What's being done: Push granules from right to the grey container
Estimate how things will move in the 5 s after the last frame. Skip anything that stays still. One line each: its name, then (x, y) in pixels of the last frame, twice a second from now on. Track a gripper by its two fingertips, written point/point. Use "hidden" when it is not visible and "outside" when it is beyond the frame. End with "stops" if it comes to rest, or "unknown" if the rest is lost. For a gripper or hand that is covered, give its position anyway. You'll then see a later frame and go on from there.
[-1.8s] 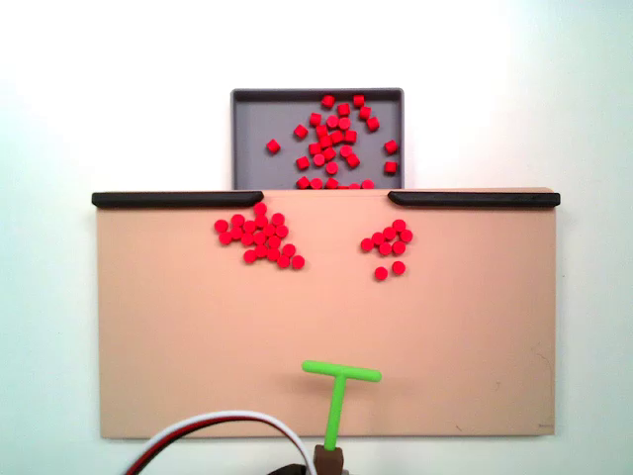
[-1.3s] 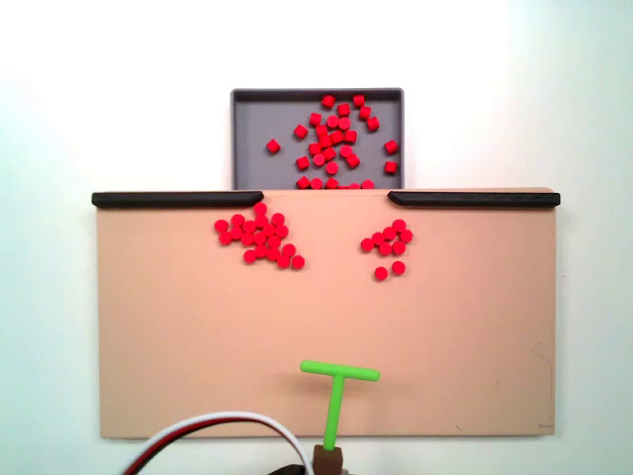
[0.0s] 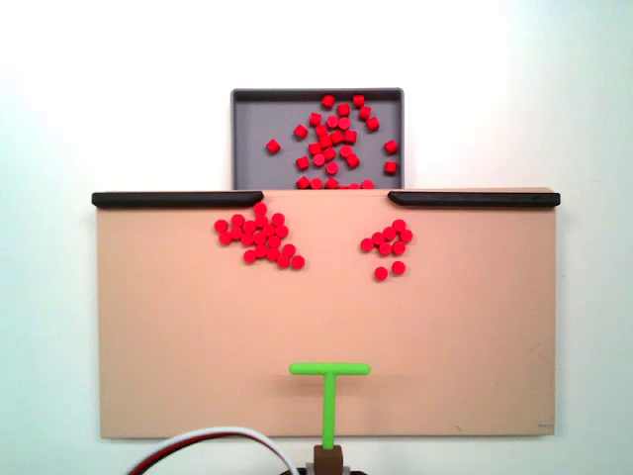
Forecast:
green T-shaped pusher: (329, 410) (380, 423) (472, 412) (492, 358) (503, 317) (490, 293) (484, 281) (483, 271) (475, 270) (468, 262) (458, 257)
black robot gripper: (310, 467)/(347, 469) (378, 473)/(417, 473) (500, 456)/(528, 427) (528, 393)/(544, 357) (539, 353)/(555, 315) (525, 326)/(540, 288) (517, 313)/(531, 276) (516, 303)/(530, 266) (507, 299)/(521, 263) (501, 291)/(513, 255) (492, 285)/(503, 248)

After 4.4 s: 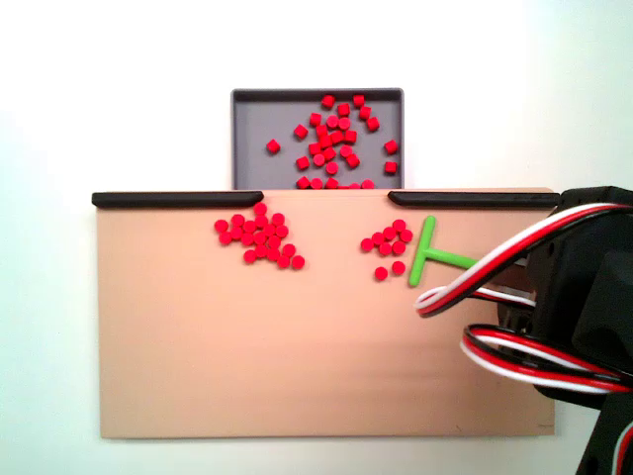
green T-shaped pusher: (470, 263) (460, 257) (450, 255) (441, 256) (430, 254) (419, 246) (408, 237) (390, 224) (367, 199) (341, 232) (317, 371)
red granule: (367, 244) (367, 245) (364, 245) (359, 245) (352, 244) (343, 242) (330, 238) (319, 238) (318, 238) hidden (318, 238)
red granule: (378, 238) (377, 238) (374, 237) (369, 237) (361, 235) (349, 231) (334, 224) (320, 223) (318, 223) hidden (318, 223)
red granule: (389, 233) (388, 232) (382, 229) (374, 226) (364, 222) (353, 218) hidden (319, 197) hidden (282, 183) (276, 181)
red granule: (399, 226) (398, 225) (394, 221) (386, 220) (377, 218) (368, 214) hidden (341, 161) stops
red granule: (407, 236) (405, 235) (395, 233) (385, 232) (374, 230) (363, 225) hidden (331, 196) (329, 163) stops
red granule: (385, 248) (384, 249) (379, 250) (371, 251) (366, 252) hidden (340, 241) (332, 238) (329, 237) hidden (329, 237)
red granule: (399, 247) (397, 247) (391, 245) (381, 245) (376, 244) hidden (346, 227) (326, 213) (312, 187) (314, 169) (314, 169)
red granule: (381, 273) (381, 273) (379, 273) (373, 275) (366, 276) (358, 277) (356, 277) (356, 277) hidden hidden (356, 277)
red granule: (399, 268) (396, 267) (386, 264) (377, 264) (367, 264) (354, 265) (350, 264) (350, 263) hidden hidden (350, 263)
red granule: (303, 163) (303, 163) (303, 163) (303, 163) (303, 163) (303, 163) (303, 163) hidden (288, 165) (277, 169) (286, 165)
black robot gripper: (502, 293)/(515, 256) (494, 286)/(505, 249) (485, 283)/(495, 246) (475, 283)/(485, 246) (462, 282)/(474, 246) (445, 279)/(462, 245) (428, 273)/(449, 239) (397, 257)/(423, 226) (363, 229)/(397, 207) (330, 274)/(370, 263) (296, 426)/(336, 427)

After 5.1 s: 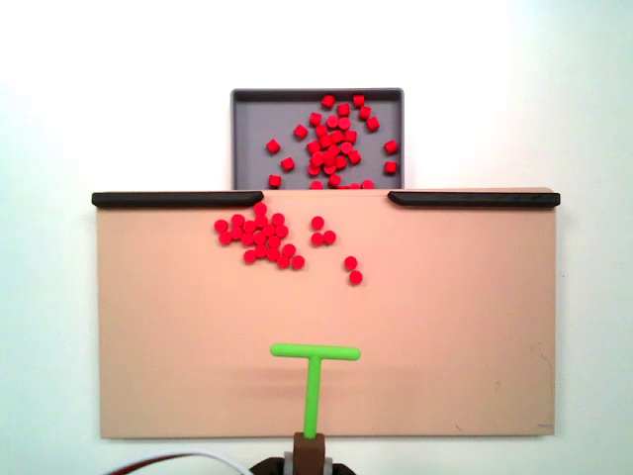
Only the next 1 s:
black robot gripper: (289, 456)/(329, 460) (301, 457)/(341, 458) (302, 455)/(341, 457)

